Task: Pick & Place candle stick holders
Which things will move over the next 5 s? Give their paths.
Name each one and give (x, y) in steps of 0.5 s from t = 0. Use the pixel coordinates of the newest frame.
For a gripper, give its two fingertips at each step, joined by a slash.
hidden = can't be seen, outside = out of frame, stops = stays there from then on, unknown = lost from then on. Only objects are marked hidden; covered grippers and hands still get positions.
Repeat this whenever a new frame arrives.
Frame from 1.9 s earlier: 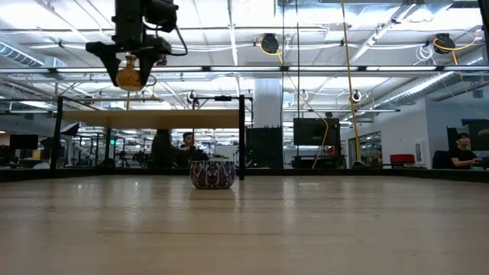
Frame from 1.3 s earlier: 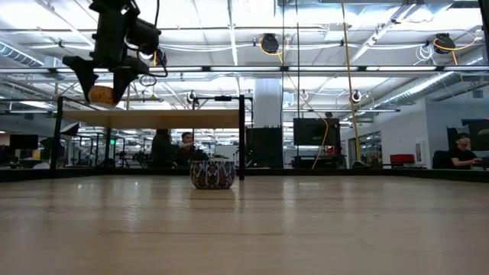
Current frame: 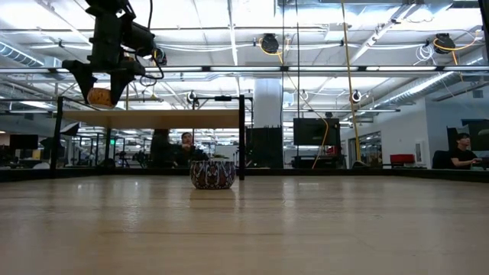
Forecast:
orange patterned candle holder: (100, 97) (92, 103) stops
robot's left gripper: (87, 104)/(112, 105) (80, 111)/(106, 112) (83, 109)/(108, 110) (80, 109)/(106, 110) (82, 109)/(107, 110) (81, 109)/(105, 110) (80, 108)/(104, 109) (79, 108)/(106, 109) (79, 108)/(105, 109) (78, 108)/(105, 109) (88, 97)/(115, 96)

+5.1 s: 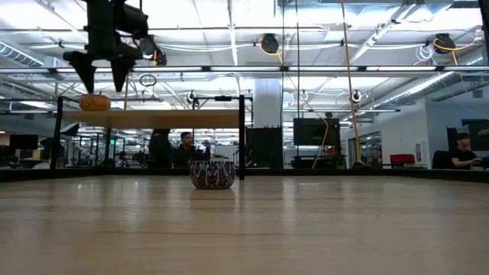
robot's left gripper: (92, 93)/(119, 91) (114, 62)/(138, 50) (110, 17)/outside outside (98, 60)/(101, 58) (117, 69)/(118, 69) (85, 76)/(85, 76) (81, 79)/(81, 79) (93, 94)/(93, 94) (88, 96)/(88, 96) (86, 97)/(86, 97)

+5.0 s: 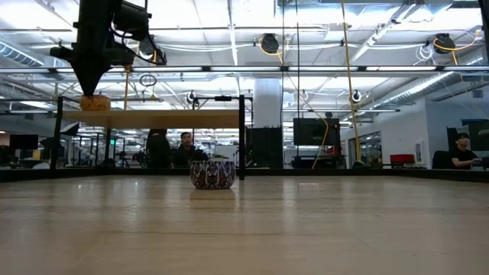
robot's left gripper: (86, 97)/(86, 97) (86, 94)/(87, 94) (132, 55)/(132, 55) outside outside outside (144, 18)/(144, 18) (138, 22)/(138, 22) (127, 19)/(128, 18) stops
robot's right gripper: outside outside outside outside outside outside outside (259, 3)/(272, 20) (338, 49)/(357, 58) (364, 35)/(377, 55) (395, 49)/(407, 70)

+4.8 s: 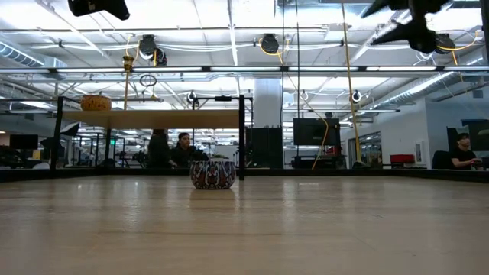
robot's left gripper: (128, 19)/(128, 18) (128, 20)/(128, 20) (126, 19)/(126, 19) (94, 9)/(94, 9) (96, 11)/(96, 11) (95, 19)/(95, 19) (92, 16)/(92, 16) (88, 4)/(88, 4) (89, 5)/(89, 5) stops
robot's right gripper: (364, 24)/(373, 48) (418, 65)/(439, 82) outside (483, 79)/outside outside outside outside outside outside outside outside

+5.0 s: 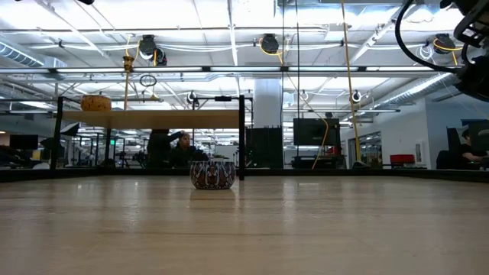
gold candlestick: hidden hidden (383, 71) (329, 49) (300, 33) (308, 42) (319, 51) (318, 47) (312, 36) (310, 32) (309, 30)
robot's left gripper: (92, 4)/(92, 3) (100, 1)/(100, 1) outside outside outside (298, 12)/(299, 0) (311, 35)/(313, 30) (314, 15)/(316, 14) (321, 5)/(323, 1) (333, 16)/(335, 15) (316, 2)/(318, 3)
robot's right gripper: outside outside (389, 13)/(392, 16) outside/(349, 1) outside outside outside outside outside outside outside

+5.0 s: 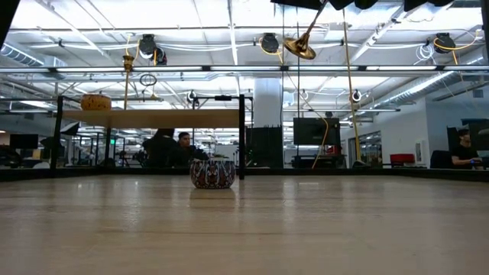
gold candlestick: (309, 30) (313, 28) (309, 27) (305, 23) (300, 18) (283, 13) hidden hidden hidden (179, 29) (185, 40)
robot's left gripper: (316, 2)/(318, 3) (320, 1)/(323, 2) (330, 2)/(334, 2) (334, 3)/(335, 3) outside outside outside outside outside (199, 24)/(200, 23) (192, 54)/(192, 53)

